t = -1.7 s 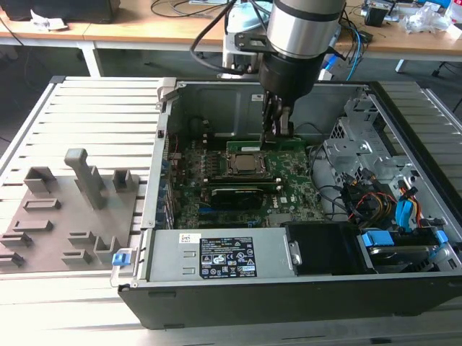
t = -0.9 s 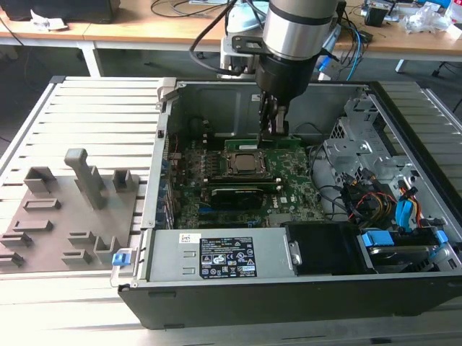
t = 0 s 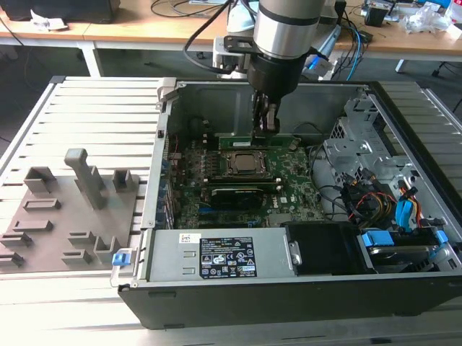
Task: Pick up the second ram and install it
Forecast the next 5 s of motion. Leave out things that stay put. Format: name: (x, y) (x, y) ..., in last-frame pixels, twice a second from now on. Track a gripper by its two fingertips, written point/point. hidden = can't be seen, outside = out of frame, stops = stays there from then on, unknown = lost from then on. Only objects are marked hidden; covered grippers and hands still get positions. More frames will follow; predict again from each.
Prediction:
green RAM stick: (256, 143) (255, 144) (255, 145) (254, 145) (254, 147) (253, 149) (252, 152) (252, 154) (251, 156) (251, 159) (250, 162)
gripper: (256, 142)/(256, 143) (255, 143)/(255, 145) (255, 144)/(255, 146) (254, 145)/(254, 147) (253, 147)/(253, 149) (253, 150)/(253, 151) (253, 152)/(253, 154) (252, 155)/(252, 156) (252, 157)/(252, 158) (252, 159)/(252, 161) (251, 161)/(251, 163)

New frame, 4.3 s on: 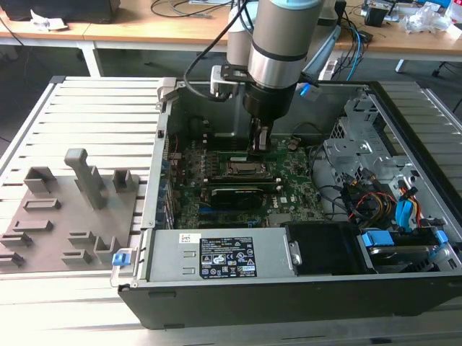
green RAM stick: (251, 157) (250, 161) (249, 165) (248, 169) (247, 172) (246, 174) stops
gripper: (252, 158)/(252, 159) (251, 160)/(251, 162) (250, 165)/(250, 166) (248, 171)/(248, 172) (246, 173)/(246, 175) (245, 176)/(245, 177) stops

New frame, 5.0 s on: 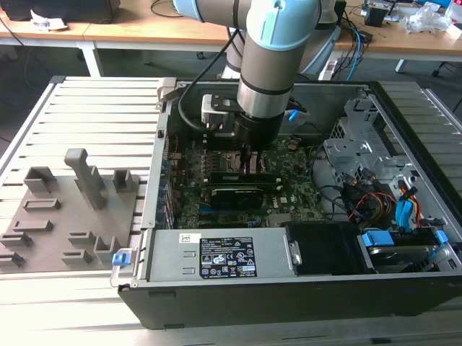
gripper: (244, 178)/(244, 180) (244, 178)/(244, 180) (243, 179)/(244, 181) (244, 179)/(244, 182) (244, 175)/(244, 180) (244, 169)/(245, 173) (245, 165)/(245, 166) stops

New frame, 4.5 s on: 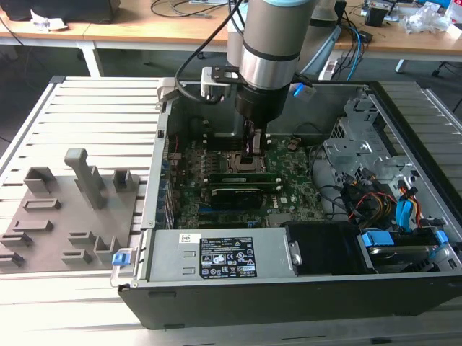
gripper: (245, 162)/(245, 162) (247, 162)/(247, 163) (255, 164)/(255, 164) (264, 165)/(264, 166) (269, 170)/(269, 171) (270, 176)/(270, 176) (271, 172)/(271, 172) (261, 172)/(261, 172) (247, 172)/(247, 173) (229, 173)/(229, 173) (223, 175)/(223, 176)

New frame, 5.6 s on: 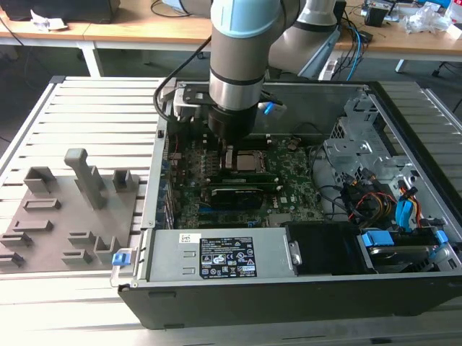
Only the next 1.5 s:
gripper: (224, 175)/(224, 175) (237, 175)/(237, 175) (250, 174)/(250, 175) (254, 171)/(254, 172)

